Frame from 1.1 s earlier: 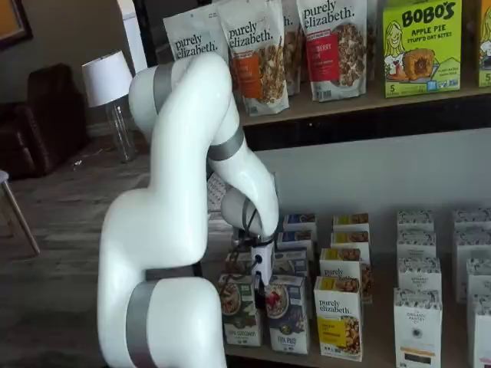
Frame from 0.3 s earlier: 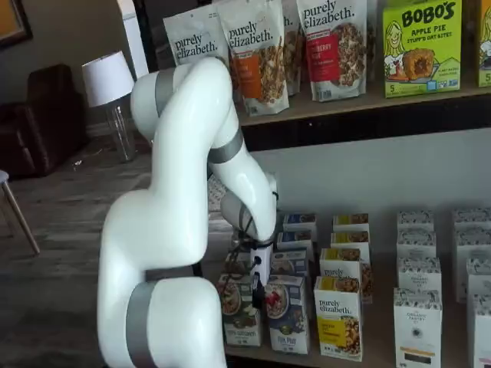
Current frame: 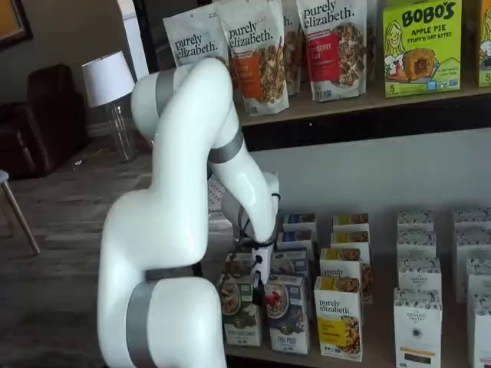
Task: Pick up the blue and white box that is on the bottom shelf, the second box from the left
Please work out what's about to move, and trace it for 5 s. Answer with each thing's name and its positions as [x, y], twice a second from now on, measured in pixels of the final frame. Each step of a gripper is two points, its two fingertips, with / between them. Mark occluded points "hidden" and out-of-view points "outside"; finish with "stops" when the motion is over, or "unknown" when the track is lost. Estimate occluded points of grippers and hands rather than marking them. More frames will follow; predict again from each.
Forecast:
gripper: [258, 302]/[265, 276] [263, 296]/[269, 271] [268, 295]/[274, 270] [272, 293]/[278, 268] [274, 293]/[279, 269] [277, 296]/[281, 272] [277, 300]/[282, 278] [278, 302]/[283, 280] [279, 303]/[283, 285] stops

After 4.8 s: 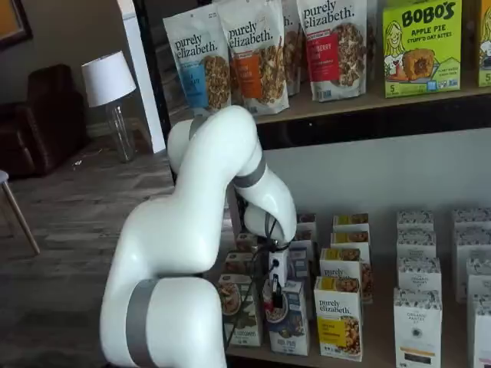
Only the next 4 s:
blue and white cereal box: [287, 317] [286, 317] [284, 318] [278, 320] [271, 320] [261, 316] [251, 306] [243, 297] [236, 291]
gripper: [278, 302]/[281, 287] [279, 301]/[281, 289] [276, 302]/[279, 290] [271, 304]/[274, 291] [262, 303]/[266, 290] [251, 300]/[255, 286] [240, 287]/[245, 274] [234, 276]/[239, 262] [224, 266]/[230, 253]

